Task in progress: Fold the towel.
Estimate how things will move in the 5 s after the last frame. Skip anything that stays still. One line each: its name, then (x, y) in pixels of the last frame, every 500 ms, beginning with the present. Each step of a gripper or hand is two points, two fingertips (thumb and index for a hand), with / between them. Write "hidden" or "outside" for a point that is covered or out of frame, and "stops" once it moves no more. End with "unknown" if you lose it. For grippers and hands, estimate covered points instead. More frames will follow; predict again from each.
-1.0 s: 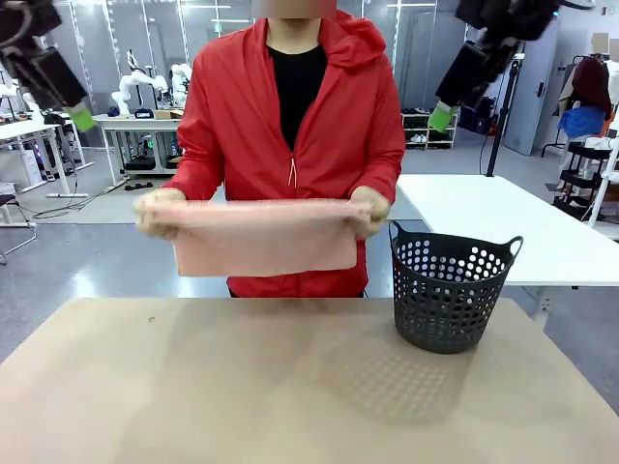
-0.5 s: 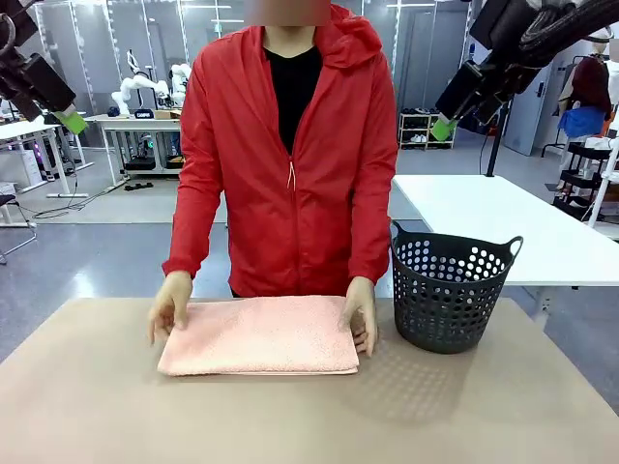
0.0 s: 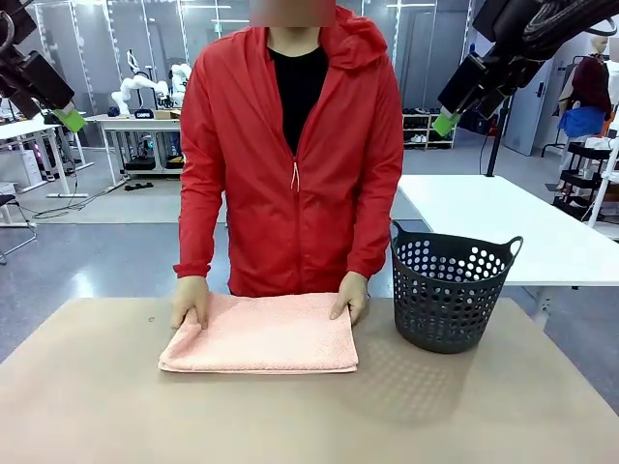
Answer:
pink towel: (263, 334) (305, 332) (313, 332) (295, 352) (298, 378) (299, 384) stops
black perforated basket: (450, 289) (450, 289) (450, 289) (450, 289) (450, 289) (450, 289) (450, 289) (430, 261) (470, 207) (476, 185) (490, 188)
hand on the left: (203, 326)/(181, 327) (324, 288)/(313, 302) (351, 302)/(343, 321) (237, 281)/(233, 289) (214, 289)/(209, 296) (207, 300)/(201, 309) (223, 301)/(218, 312) (256, 301)/(248, 311) (354, 281)/(342, 289) (402, 266)/(391, 276) (392, 276)/(380, 284)
hand on the right: (333, 317)/(351, 323) (338, 316)/(352, 322) (349, 303)/(357, 315) (326, 333)/(345, 343) (338, 341)/(353, 360) (384, 285)/(384, 298) (435, 217)/(433, 233) (417, 221)/(426, 222) (442, 184)/(446, 187) (449, 164)/(447, 178) (460, 160)/(458, 186)
robot's left gripper: (77, 127)/(36, 114) (77, 127)/(36, 114) (77, 127)/(36, 114) (77, 127)/(36, 114) (77, 127)/(36, 114) (77, 127)/(36, 114) (77, 127)/(36, 114) (116, 186)/(80, 180) (150, 277)/(119, 279) (201, 319)/(170, 330) (262, 346)/(230, 363)

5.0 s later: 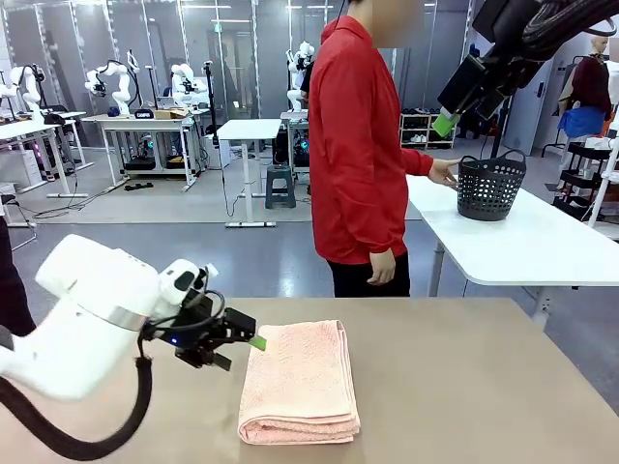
pink towel: (299, 384) (299, 384) (299, 383) (299, 383) (286, 382) (213, 377) (112, 375) (60, 371) (54, 373) stops
hand on the left: (392, 276)/(380, 284) (403, 268)/(394, 276) (406, 269)/(397, 277) (408, 276)/(399, 284) (427, 285)/(419, 294) (420, 278)/(411, 286) (417, 261)/(407, 269) (414, 253)/(405, 262) (416, 261)/(407, 270) stops
robot's left gripper: (262, 346)/(230, 363) (275, 364)/(245, 382) (272, 384)/(272, 385) (272, 381)/(269, 383) (268, 371)/(263, 375) (199, 355)/(195, 359) (94, 359)/(90, 363) (35, 351)/(26, 358) (24, 351)/(8, 361) outside outside

